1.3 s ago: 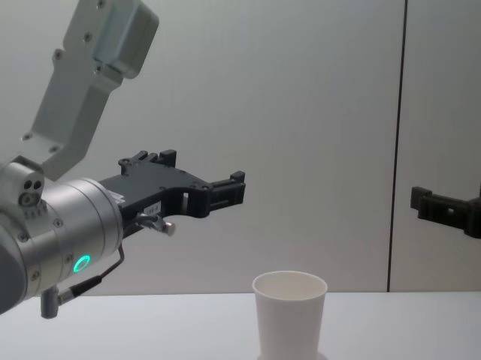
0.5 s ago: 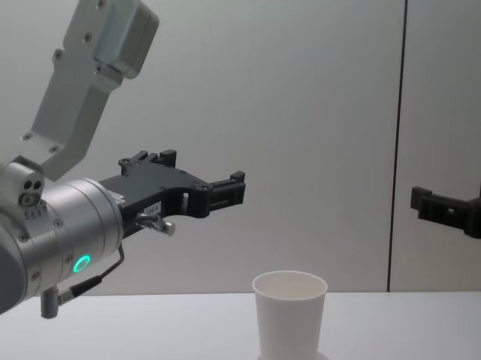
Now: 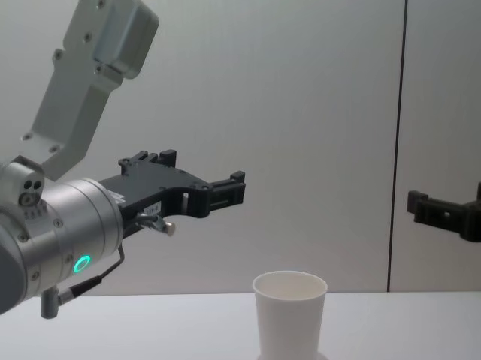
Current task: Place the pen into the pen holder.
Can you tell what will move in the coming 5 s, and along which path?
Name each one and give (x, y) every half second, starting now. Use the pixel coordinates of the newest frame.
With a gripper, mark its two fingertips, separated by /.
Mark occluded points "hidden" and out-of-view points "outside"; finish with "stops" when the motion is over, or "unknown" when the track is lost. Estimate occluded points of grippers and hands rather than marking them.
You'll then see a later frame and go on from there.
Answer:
right gripper: (413, 200)/(479, 191) (418, 233)/(479, 223) (422, 265)/(479, 255) (428, 296)/(479, 286) (434, 315)/(479, 308) (432, 335)/(479, 326) (429, 351)/(479, 343) (425, 358)/(479, 354) (420, 358)/(475, 358) (416, 358)/(464, 358) (414, 358)/(448, 358)

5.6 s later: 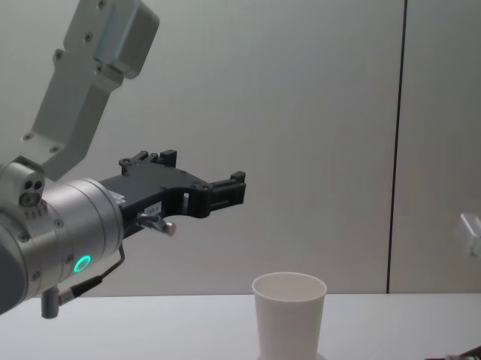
black marker with red ends: hidden hidden (446, 337) (427, 281) (400, 228) (370, 200) (346, 193) (332, 198) (324, 204) (316, 211) (306, 218)
right gripper: (415, 358)/(428, 358) (420, 347)/(434, 344) (413, 295)/(428, 292) (397, 239)/(413, 237) (374, 187)/(392, 183) (348, 158)/(366, 153) (326, 151)/(343, 146) (313, 156)/(331, 151) (306, 162)/(323, 157) (298, 168)/(315, 164) (290, 176)/(307, 172)

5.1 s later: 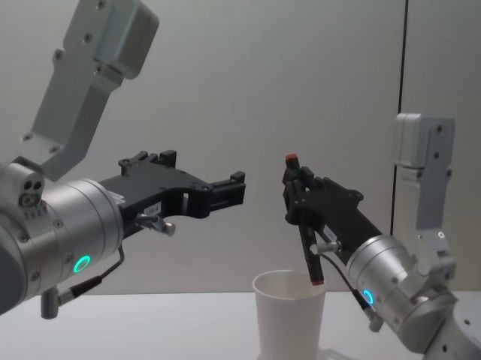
black marker with red ends: (304, 220) (299, 228) (295, 235) (293, 239) (289, 263) (284, 298) (279, 304) stops
right gripper: (289, 178)/(305, 173) (284, 186)/(301, 182) (279, 192)/(295, 187) (277, 196)/(294, 192) (276, 199)/(296, 195) (273, 201)/(307, 196) (266, 206)/(323, 197) (274, 209)/(331, 201) (304, 202)/(362, 196) (339, 212)/(399, 203) (376, 229)/(438, 217)

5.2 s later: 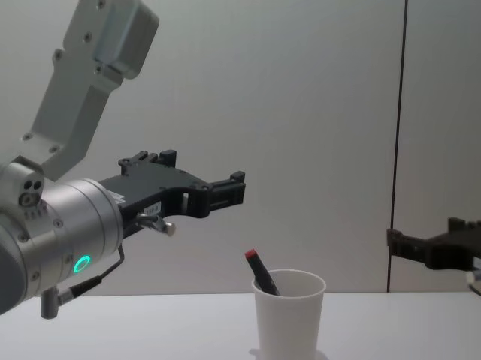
left gripper: (170, 157)/(239, 181) (170, 157)/(239, 181) (170, 157)/(239, 181) (168, 157)/(238, 181) (154, 175)/(225, 195) (134, 209)/(207, 222) (123, 265)/(197, 272) (123, 316)/(194, 321) (129, 350)/(197, 352) outside outside
right gripper: (392, 238)/(454, 225) (425, 256)/(479, 240) (449, 264)/(479, 248) (459, 265)/(479, 250) stops

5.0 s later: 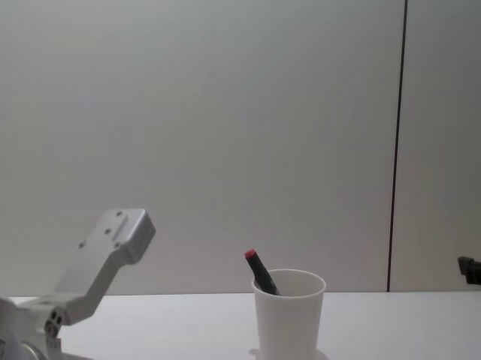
black and clear click pen: hidden hidden hidden hidden hidden hidden hidden (188, 358) (179, 358) (173, 335) (183, 300)

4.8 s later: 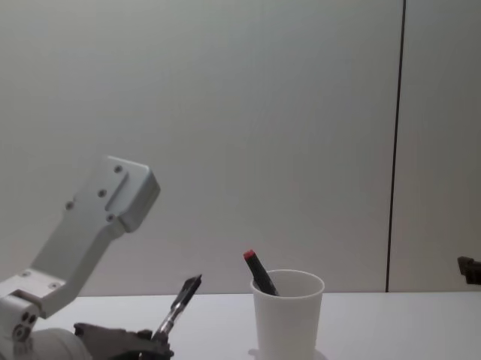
black and clear click pen: (170, 319) (199, 277) (233, 250) (272, 238) (317, 241) (340, 248) (343, 248) (353, 245) (362, 249) (367, 252) (368, 253)
left gripper: (147, 337)/(162, 342) (171, 296)/(187, 301) (202, 268)/(218, 273) (241, 254)/(257, 260) (286, 255)/(301, 261) (307, 261)/(323, 267) (312, 260)/(327, 267) (321, 258)/(336, 265) (329, 262)/(344, 270) (331, 267)/(347, 274) (331, 267)/(348, 274)

